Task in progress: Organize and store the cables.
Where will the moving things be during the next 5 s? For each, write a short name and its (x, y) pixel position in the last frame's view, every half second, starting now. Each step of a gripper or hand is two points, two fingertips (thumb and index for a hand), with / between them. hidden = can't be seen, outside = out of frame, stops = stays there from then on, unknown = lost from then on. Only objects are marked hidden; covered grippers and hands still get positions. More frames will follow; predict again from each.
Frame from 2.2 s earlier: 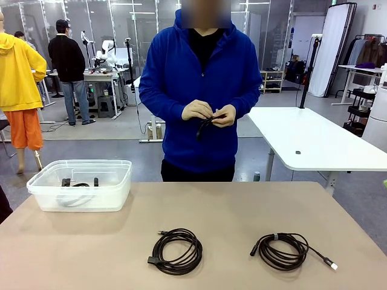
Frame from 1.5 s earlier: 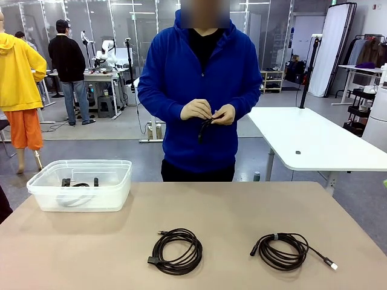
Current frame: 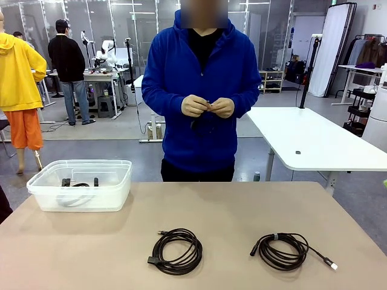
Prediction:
black coiled power cord: (204, 117) (204, 119) (207, 120) (211, 121) (213, 123) (219, 126) (226, 131) (229, 145) (246, 172) (261, 197) (264, 205)
hand on the left: (207, 103)/(209, 107) (206, 108)/(208, 111) (207, 110)/(210, 113) (208, 112)/(213, 114) (214, 114)/(218, 118) (223, 117)/(226, 123) (224, 127)/(227, 132) (219, 144)/(221, 151) (225, 161)/(229, 176) (197, 165)/(201, 176) (162, 163)/(162, 170)
hand on the right: (210, 105)/(209, 109) (206, 104)/(208, 107) (210, 108)/(212, 113) (216, 114)/(216, 120) (219, 117)/(218, 121) (226, 119)/(224, 123) (230, 127)/(228, 137) (237, 142)/(233, 153) (257, 170)/(259, 180) (270, 199)/(279, 212) (278, 186)/(287, 198)

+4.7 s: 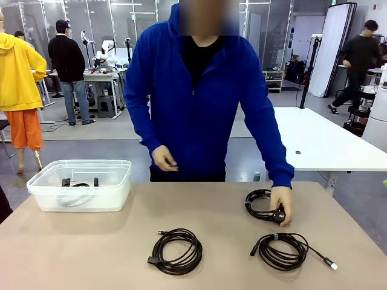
black coiled extension cable: (176, 251) (176, 251) (176, 251) (176, 251) (176, 251) (176, 251) (176, 251) (176, 251) (176, 251) (175, 245) (176, 214)
hand on the left: (175, 163)/(177, 170) (154, 164)/(152, 170) (156, 173)/(153, 179) (160, 180)/(156, 186) (172, 179)/(167, 185) (165, 179)/(161, 184) (174, 170)/(172, 176) (177, 168)/(177, 174) (176, 200)/(170, 216) (186, 224)/(183, 236) (186, 198)/(182, 208)
hand on the right: (273, 210)/(282, 224) (281, 170)/(290, 180) (260, 165)/(265, 171) (243, 160)/(246, 163) (247, 158)/(249, 162) (247, 170)/(248, 175) (244, 175)/(244, 180) (253, 173)/(254, 179) (240, 169)/(242, 175) (229, 169)/(230, 173) outside
robot's right gripper: outside outside outside/(386, 185) (348, 166)/(336, 179) (313, 161)/(297, 171) (293, 162)/(272, 168) (286, 166)/(265, 171) (278, 173)/(257, 177) (268, 185)/(245, 186) (263, 193)/(241, 192) (258, 202)/(236, 201)

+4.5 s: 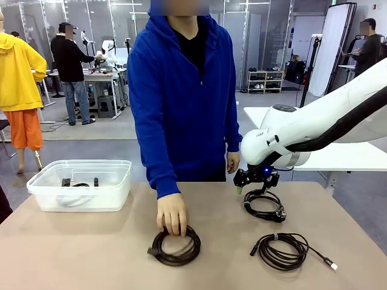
black coiled power cord: (264, 205) (264, 205) (264, 205) (263, 205) (263, 204) (263, 196) (253, 188) (224, 193) (199, 204) (186, 213) (186, 214)
black coiled extension cable: (175, 245) (176, 214) (177, 184) (186, 172) (209, 143) (219, 127) (220, 129) hidden hidden hidden hidden
hand on the left: (186, 224)/(183, 236) (186, 198)/(182, 208) (185, 172)/(181, 180) (194, 164)/(188, 169) (211, 137)/(206, 144) (212, 124)/(212, 130) (211, 126)/(215, 134) outside outside (210, 124)/(210, 130) (209, 124)/(210, 131)
hand on the right: (229, 169)/(230, 173) outside outside outside (226, 126)/(223, 136) (224, 124)/(223, 132) outside outside outside outside outside
robot's right gripper: (263, 193)/(241, 192) (258, 202)/(236, 201) (249, 207)/(239, 206) (245, 205)/(245, 205) (247, 204)/(243, 204) (249, 187)/(245, 186) (241, 180)/(236, 180) (210, 185)/(206, 185) (179, 202)/(175, 203) (171, 212)/(163, 215) (177, 208)/(157, 215)

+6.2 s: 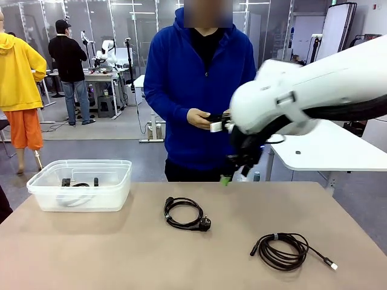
black coiled extension cable: (220, 119) (224, 123) (219, 125) (222, 126) (227, 126) (245, 123) (268, 116) (281, 106) (277, 109) (256, 115) (236, 120)
small gray cable tie: (298, 152) (298, 152) (298, 152) (298, 152) (298, 152) (298, 152) (298, 152) (297, 152) (284, 150) (253, 131) (223, 112)
hand on the left: (209, 115)/(212, 124) (208, 120)/(214, 131) (210, 122)/(210, 131) (216, 123)/(216, 130) (223, 123)/(224, 130) (243, 122)/(244, 129) (270, 128)/(270, 133) (287, 151)/(291, 150) (283, 148)/(287, 149) (253, 128)/(254, 131) (224, 108)/(221, 112)
hand on the right: (224, 113)/(225, 121) (226, 118)/(231, 125) (220, 121)/(225, 128) (222, 121)/(228, 128) (226, 119)/(233, 127) (239, 116)/(251, 122) (261, 109)/(274, 112) (287, 92)/(281, 98) (283, 96)/(278, 102) (264, 101)/(261, 108) (245, 107)/(243, 114)
robot's left gripper: outside outside outside outside outside outside (49, 172)/(47, 164) (105, 186)/(93, 175) (115, 192)/(102, 182) (118, 192)/(106, 182) (168, 200)/(155, 185)
robot's right gripper: (247, 176)/(227, 183) (306, 172)/(289, 180) (344, 181)/(329, 191) (372, 193)/(365, 206) (379, 198)/(374, 212) stops

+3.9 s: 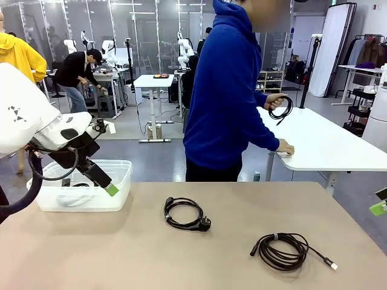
black coiled extension cable: (281, 108) (260, 114) (240, 119) (225, 118) (212, 115) (201, 114) (195, 117) (193, 121) (196, 124) (199, 124) (203, 123)
small gray cable tie: (290, 153) (259, 135) (229, 116) (216, 107) (207, 102) (194, 101) (190, 104) (192, 109) (194, 112) (196, 113) (201, 114)
hand on the left: (288, 152)/(293, 153) (259, 132)/(261, 134) (230, 112)/(228, 116) (218, 103)/(217, 107) (209, 98)/(211, 102) (195, 100)/(199, 106) (190, 104)/(193, 110) (190, 108)/(192, 114) (192, 111)/(194, 116) (194, 112)/(197, 117) (200, 113)/(203, 117)
hand on the right: (287, 95)/(282, 101) (268, 100)/(264, 107) (249, 106)/(247, 112) (232, 104)/(232, 111) (217, 102)/(218, 108) (206, 102)/(207, 108) (201, 106)/(201, 112) (199, 113)/(199, 118) (203, 115)/(199, 121) (203, 113)/(200, 120) (203, 114)/(204, 120)
robot's left gripper: (114, 193)/(102, 182) (116, 192)/(104, 182) (160, 199)/(147, 184) (176, 200)/(162, 185) (181, 198)/(160, 189) (181, 201)/(155, 200) (181, 205)/(155, 208) (179, 214)/(154, 219) (177, 219)/(158, 223) (171, 220)/(165, 221) (171, 219)/(166, 220)

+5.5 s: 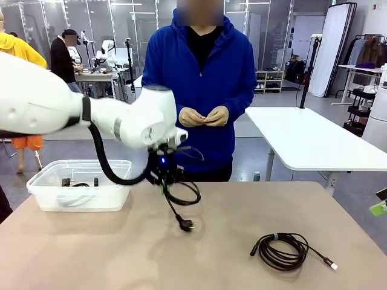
black coiled power cord: (181, 199) (176, 184) (175, 181) (157, 166) (124, 155) (89, 153) (82, 165) (81, 178) (80, 187) stops
hand on the right: (206, 119)/(204, 122) (204, 121)/(206, 125) (203, 115)/(203, 118) (202, 112)/(203, 116) (203, 112)/(205, 116) (206, 113)/(208, 117) (204, 111)/(207, 115) (203, 111)/(206, 114) (204, 114)/(206, 119) (206, 116)/(207, 121) (210, 118)/(210, 122)
robot's left gripper: (168, 189)/(163, 189) (163, 173)/(159, 173) (163, 174)/(159, 174) (146, 153)/(142, 152) (114, 138)/(111, 137) (76, 143)/(73, 143) (60, 155)/(57, 155) (67, 172)/(64, 172) (69, 179)/(55, 179) (69, 174)/(48, 173) (68, 170)/(46, 170)

